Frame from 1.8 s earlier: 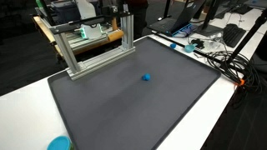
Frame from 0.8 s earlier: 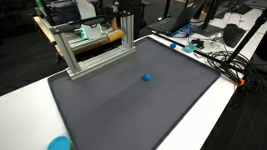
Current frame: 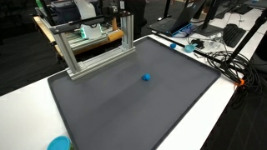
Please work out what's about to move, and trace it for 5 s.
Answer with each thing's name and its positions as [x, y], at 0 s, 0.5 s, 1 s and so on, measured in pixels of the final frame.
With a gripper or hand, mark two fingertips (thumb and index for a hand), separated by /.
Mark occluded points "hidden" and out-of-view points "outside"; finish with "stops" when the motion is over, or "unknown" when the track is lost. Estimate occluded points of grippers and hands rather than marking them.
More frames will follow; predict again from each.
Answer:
gripper: outside outside [103, 5]/[119, 1] [103, 5]/[119, 2] [104, 5]/[119, 3] [107, 7]/[120, 5] [109, 9]/[120, 7] [109, 9]/[120, 8] [109, 11]/[121, 9] stops

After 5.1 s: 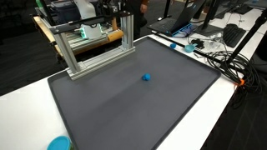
gripper: [108, 13]/[121, 11] [106, 11]/[119, 10] [109, 11]/[117, 10] [108, 11]/[117, 9] [107, 10]/[117, 7] [107, 10]/[116, 6] [108, 9]/[116, 6] [110, 8]/[119, 5] [111, 8]/[118, 7] [109, 10]/[119, 9] [109, 10]/[116, 10]

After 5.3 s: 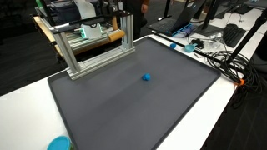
wooden roller with black mount: [116, 27] [115, 27] [116, 26] [117, 26] [116, 26] [119, 26] [127, 26] [149, 23] [153, 24] [147, 30] [149, 42]
human hand: [141, 10]/[143, 13] [141, 10]/[143, 13] [140, 10]/[142, 13] [140, 9]/[142, 12] [140, 9]/[141, 12] [139, 9]/[141, 12] [139, 8]/[141, 11] outside [157, 14]/[159, 16] [156, 12]/[158, 15] outside
gripper: [109, 10]/[116, 10] [109, 11]/[116, 11] [109, 12]/[116, 11] [110, 10]/[117, 8] [109, 11]/[116, 10] [109, 11]/[115, 9] [120, 9]/[127, 7] [145, 4]/[151, 3] [148, 6]/[155, 4] [142, 12]/[149, 11] [146, 24]/[153, 22]

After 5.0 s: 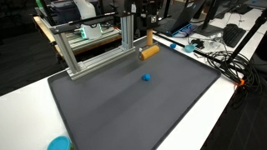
wooden roller with black mount: [149, 42] [149, 49] [148, 56] [148, 60] [148, 64] [148, 66] [148, 67] [148, 68] stops
gripper: [146, 24]/[153, 22] [147, 29]/[155, 27] [145, 42]/[153, 41] [145, 46]/[153, 45] [146, 51]/[154, 49] [145, 54]/[153, 52] [145, 55]/[153, 53] [145, 56]/[153, 55] [144, 57]/[152, 55] stops

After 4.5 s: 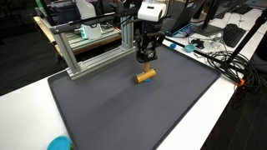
wooden roller with black mount: [146, 68] [146, 68] [146, 68] [146, 68] [146, 68] [145, 68] [145, 67] [144, 67] [141, 65] [134, 60] [135, 58]
gripper: [143, 57]/[151, 55] [143, 57]/[151, 55] [143, 57]/[151, 55] [144, 56]/[152, 55] [144, 57]/[152, 55] [143, 57]/[151, 55] [143, 57]/[151, 55] [143, 57]/[150, 55] [141, 56]/[149, 55] [134, 54]/[141, 53] [136, 55]/[143, 53]

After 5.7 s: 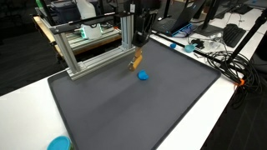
wooden roller with black mount: [137, 55] [146, 52] [146, 52] [146, 51] [147, 52] [146, 59] [146, 64] [144, 66] stops
gripper: [139, 40]/[144, 38] [151, 36]/[152, 32] [152, 38]/[152, 34] [151, 32]/[147, 29] [150, 37]/[146, 33] [149, 48]/[145, 43] [150, 53]/[146, 48] [148, 56]/[144, 51] [147, 57]/[144, 52] [151, 57]/[147, 52] [146, 60]/[142, 55]

